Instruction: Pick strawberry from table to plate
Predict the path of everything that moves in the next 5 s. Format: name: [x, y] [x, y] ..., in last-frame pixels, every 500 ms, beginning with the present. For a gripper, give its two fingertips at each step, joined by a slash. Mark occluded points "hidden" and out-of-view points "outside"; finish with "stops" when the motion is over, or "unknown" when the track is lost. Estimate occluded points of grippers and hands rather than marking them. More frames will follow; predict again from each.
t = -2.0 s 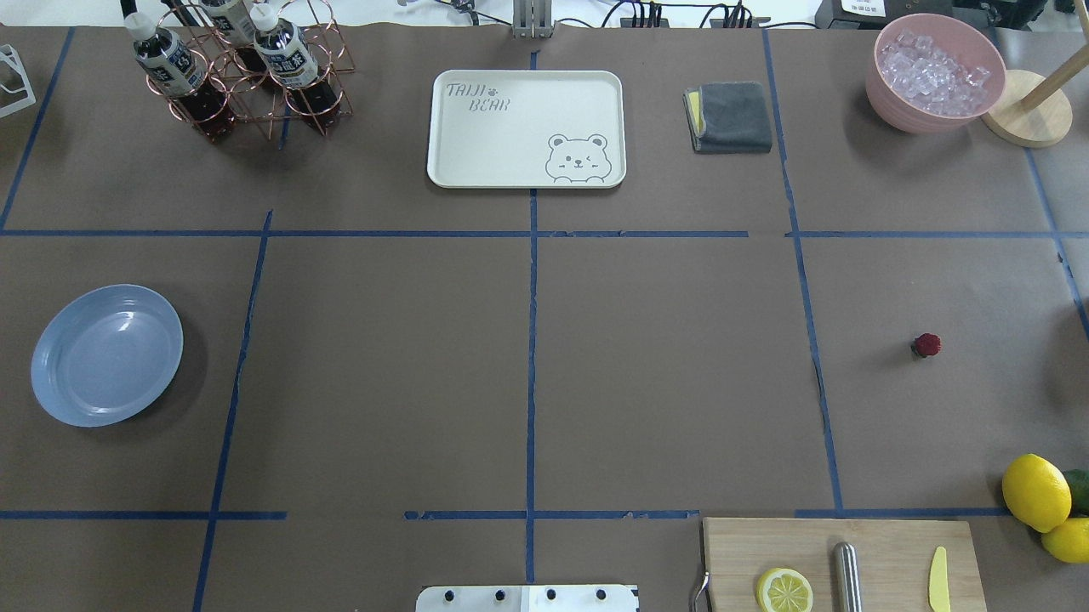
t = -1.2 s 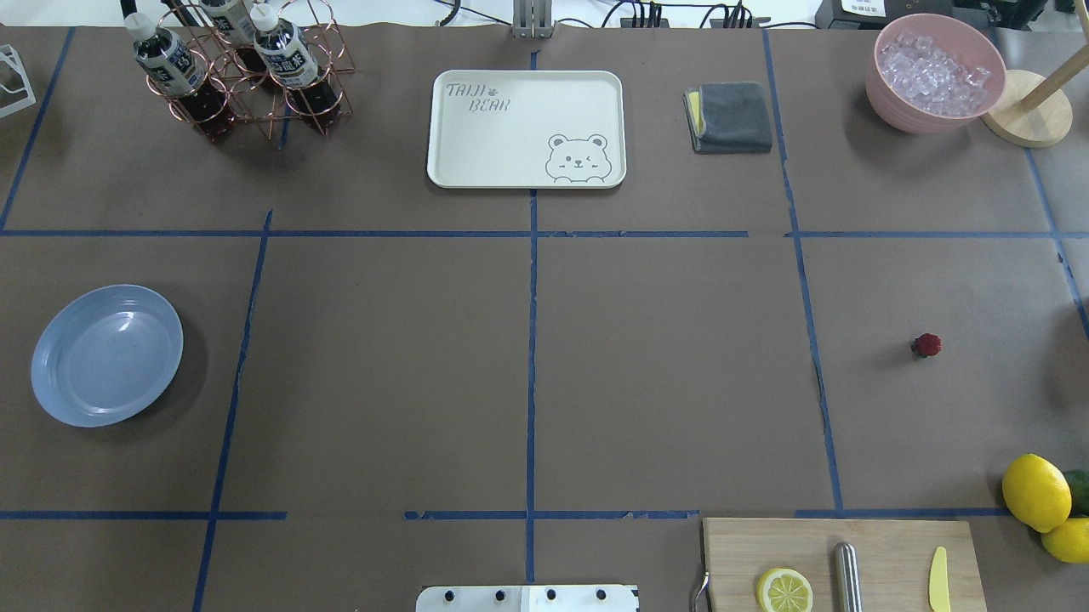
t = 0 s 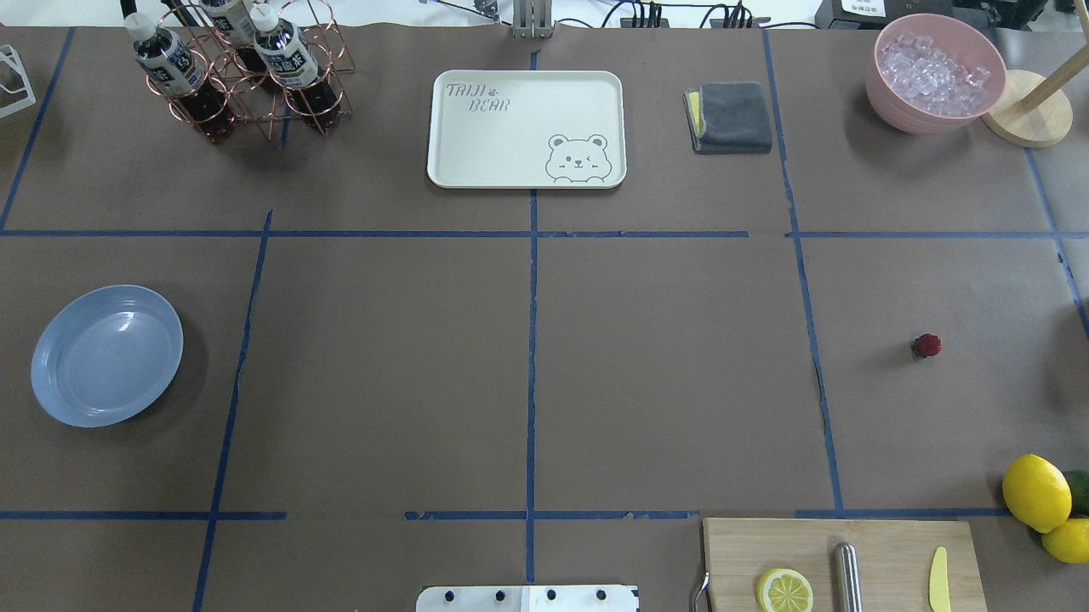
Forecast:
blue plate: [107, 355] [107, 355] [107, 355] [107, 355] [111, 356] [140, 340] [268, 308] [411, 324] [515, 356] [535, 360] [533, 360]
robot's left gripper: outside outside outside/[34, 337] [25, 329]/[64, 347] [43, 334]/[73, 347] [78, 330]/[82, 331] [188, 289]/[191, 289] [400, 355]/[403, 355] [461, 372]/[464, 372] [466, 368]/[469, 367] [459, 369]/[486, 364]

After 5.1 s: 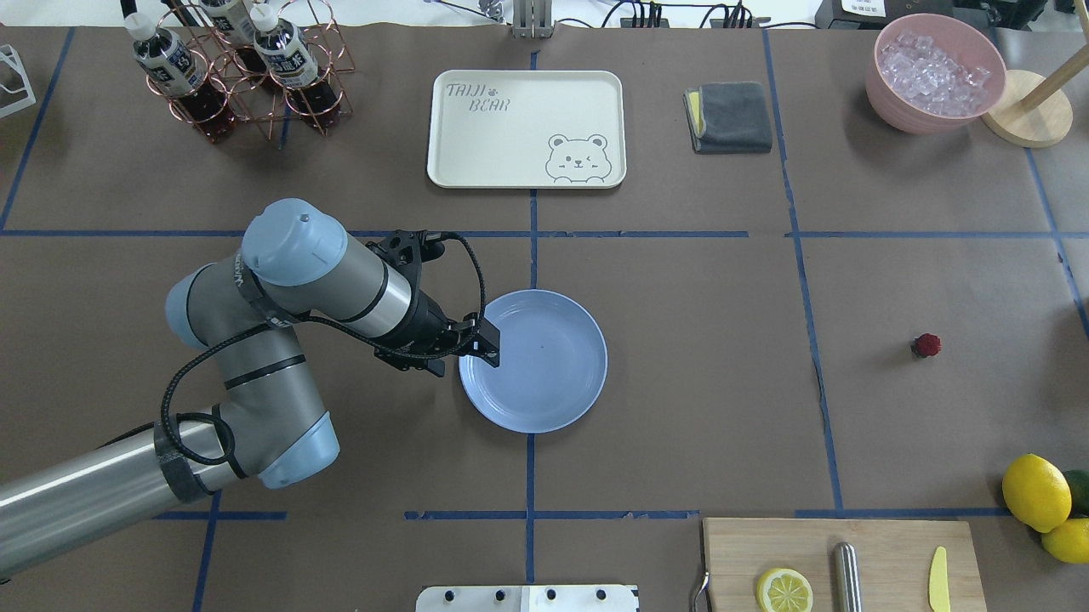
robot's left gripper: [451, 369]/[491, 362] [439, 371]/[492, 362] [438, 371]/[491, 361] [437, 371]/[491, 361] [437, 371]/[491, 361] [434, 371]/[489, 361] [411, 372]/[466, 362] [379, 368]/[433, 358] stops
robot's right gripper: outside [976, 332]/[1035, 331] [912, 340]/[967, 342] [899, 345]/[952, 348] [906, 345]/[929, 346] [874, 336]/[894, 337] [714, 338]/[734, 344] [563, 357]/[585, 365] [520, 359]/[541, 367] stops

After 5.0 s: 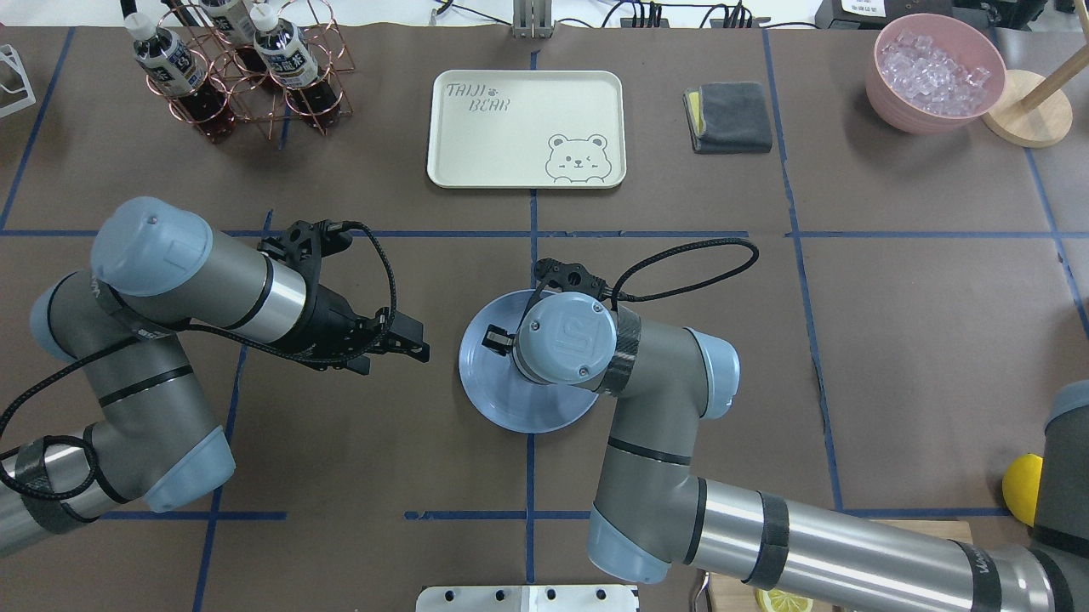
robot's left gripper: [371, 366]/[425, 355] [371, 366]/[425, 355] [365, 365]/[419, 354] [302, 354]/[354, 349] [184, 325]/[234, 333] [19, 288]/[71, 312] outside outside outside outside outside
robot's right gripper: [516, 355]/[537, 363] [509, 351]/[547, 366] [516, 339]/[575, 363] [645, 342]/[709, 362] [858, 320]/[925, 325] [1029, 287]/outside outside outside outside outside outside

